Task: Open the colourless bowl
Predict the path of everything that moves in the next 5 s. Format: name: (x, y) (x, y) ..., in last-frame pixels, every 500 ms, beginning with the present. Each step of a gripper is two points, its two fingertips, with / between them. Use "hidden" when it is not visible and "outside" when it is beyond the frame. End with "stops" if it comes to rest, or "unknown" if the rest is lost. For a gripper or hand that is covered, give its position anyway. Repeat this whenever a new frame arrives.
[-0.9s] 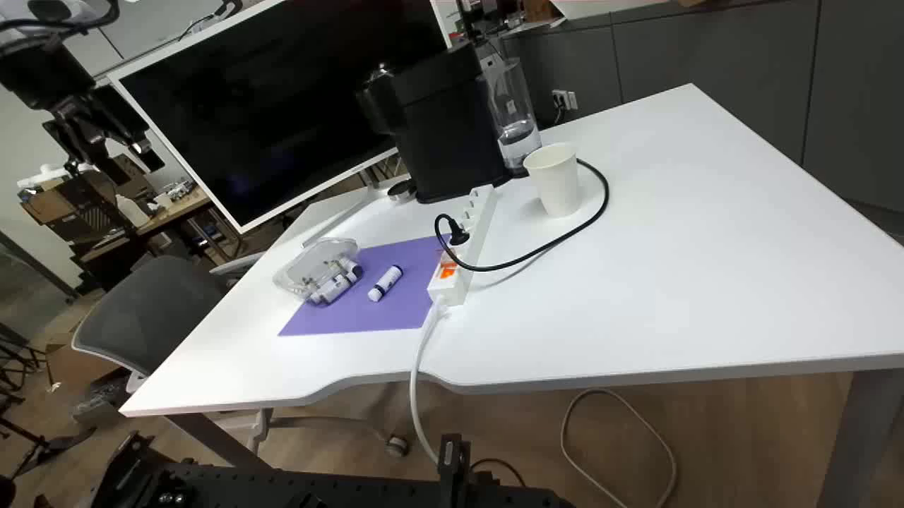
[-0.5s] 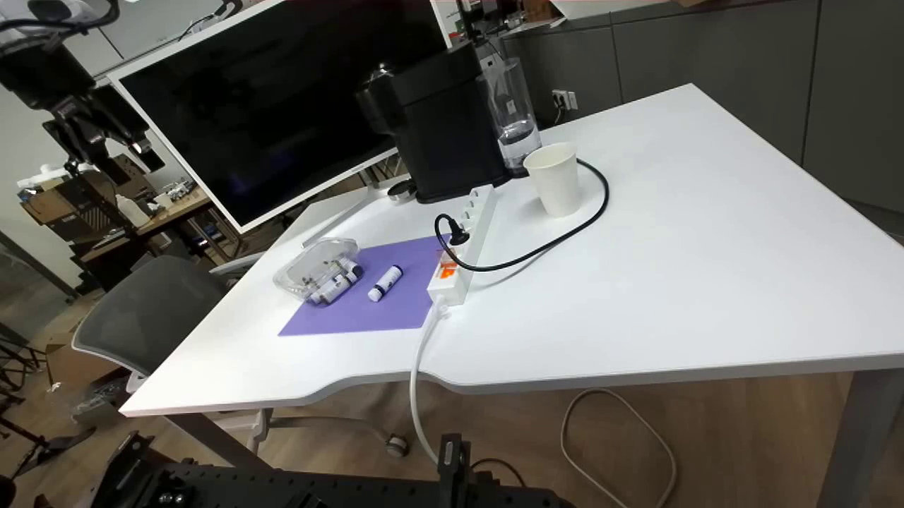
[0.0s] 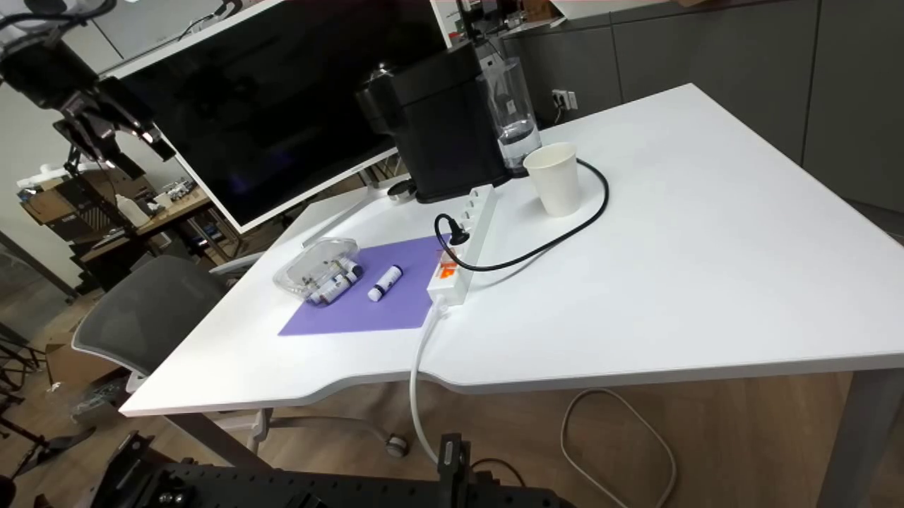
gripper: (171, 156)/(141, 175) (239, 141)/(222, 177) (288, 208)/(265, 242) (296, 236)/(268, 270) (298, 243)/(267, 281) (309, 241)/(286, 284) (306, 246)/(284, 289) (308, 249)/(288, 294) (316, 256)/(298, 302) stops

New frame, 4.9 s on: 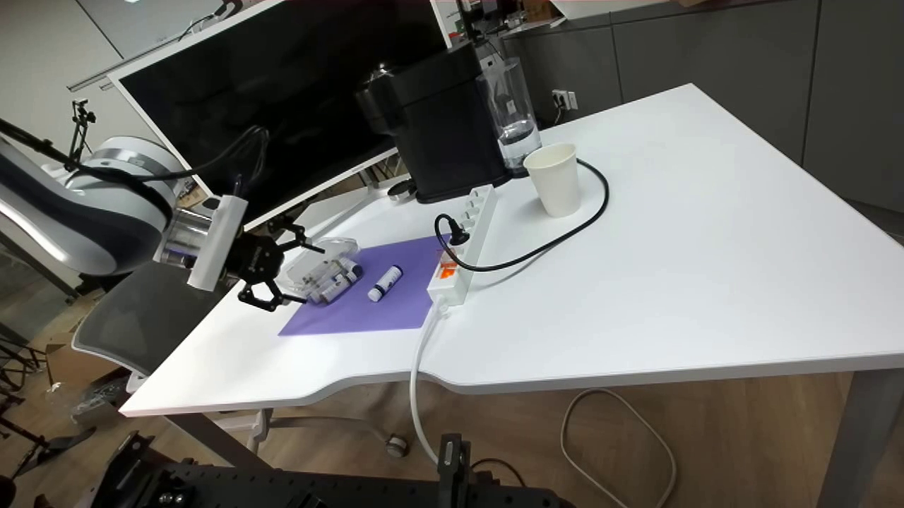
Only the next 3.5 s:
clear plastic bowl lid: (316, 262) (316, 261) (316, 259) (315, 255) (312, 245) (314, 234) (325, 217) (362, 208)
gripper: (321, 254)/(304, 299) (318, 253)/(301, 297) (315, 245)/(299, 289) (312, 238)/(297, 282) (310, 228)/(293, 270) (310, 204)/(293, 242) (325, 172)/(311, 210) (329, 135)/(316, 175)

